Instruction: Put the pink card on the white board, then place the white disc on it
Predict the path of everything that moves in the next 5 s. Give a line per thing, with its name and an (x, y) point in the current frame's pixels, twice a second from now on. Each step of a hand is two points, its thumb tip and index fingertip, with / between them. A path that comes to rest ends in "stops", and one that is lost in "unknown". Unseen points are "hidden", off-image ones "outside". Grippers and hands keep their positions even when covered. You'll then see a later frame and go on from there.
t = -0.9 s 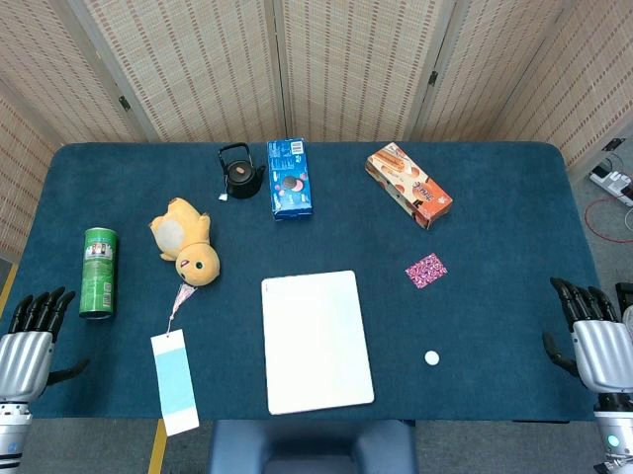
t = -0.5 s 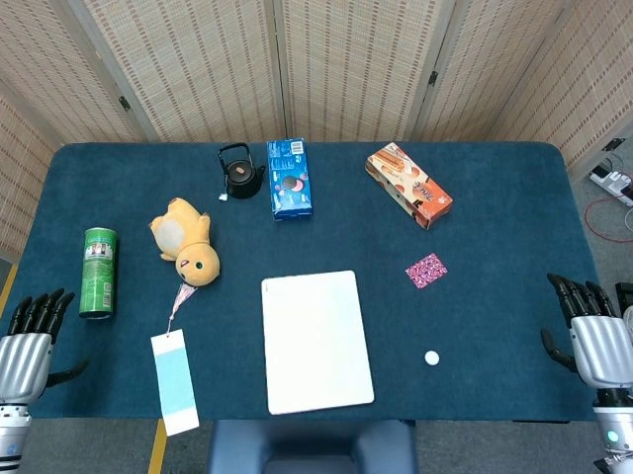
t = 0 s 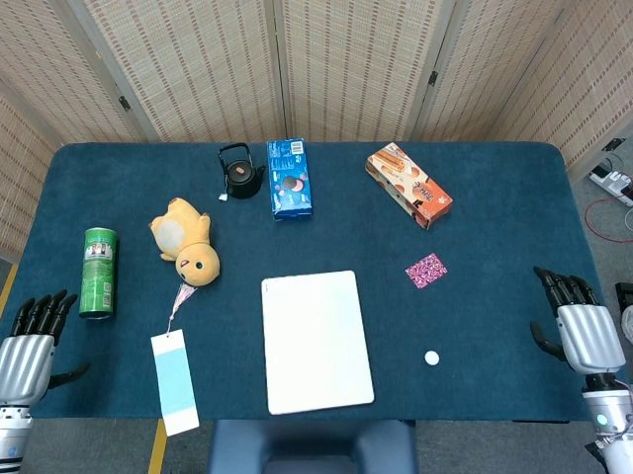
pink patterned card: (426, 271) (426, 271) (426, 271) (426, 271) (426, 271) (426, 271) (426, 271) (427, 271) (418, 273) (374, 293) (335, 316)
left robot hand: (89, 364)/(76, 295) (85, 367)/(71, 297) (80, 370)/(65, 301) (83, 370)/(69, 301) (82, 370)/(68, 302) (82, 371)/(67, 304) (80, 372)/(66, 305) stops
right robot hand: (532, 323)/(534, 268) (478, 293)/(465, 245) (452, 281)/(434, 245) (444, 283)/(428, 250) (437, 282)/(422, 251) (432, 281)/(418, 253) (431, 280)/(419, 254) (432, 280)/(420, 255) (426, 281)/(413, 256) (383, 299)/(366, 276) (346, 321)/(319, 294)

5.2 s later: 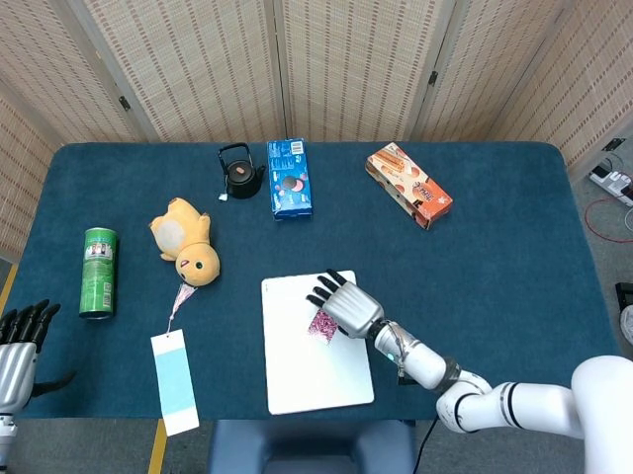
small white disc: hidden (432, 357) (432, 357) (432, 357) (432, 358) (428, 356) (400, 341) (355, 327) (328, 324) stops
left robot hand: (75, 372)/(59, 305) (83, 369)/(69, 301) (96, 365)/(87, 298) (95, 368)/(85, 299) (92, 368)/(82, 300) (89, 369)/(79, 300) (86, 369)/(75, 301) (83, 369)/(69, 301) (81, 370)/(65, 301) (86, 365)/(71, 297) (96, 361)/(84, 293)
right robot hand: (338, 327)/(307, 297) (385, 331)/(361, 305) (433, 355)/(414, 332) (436, 363)/(421, 348) (436, 364)/(422, 349) (432, 362)/(418, 347) (404, 347)/(389, 331) (359, 333)/(342, 315) (335, 328)/(315, 305) (372, 317)/(346, 281) (463, 307)/(446, 259)

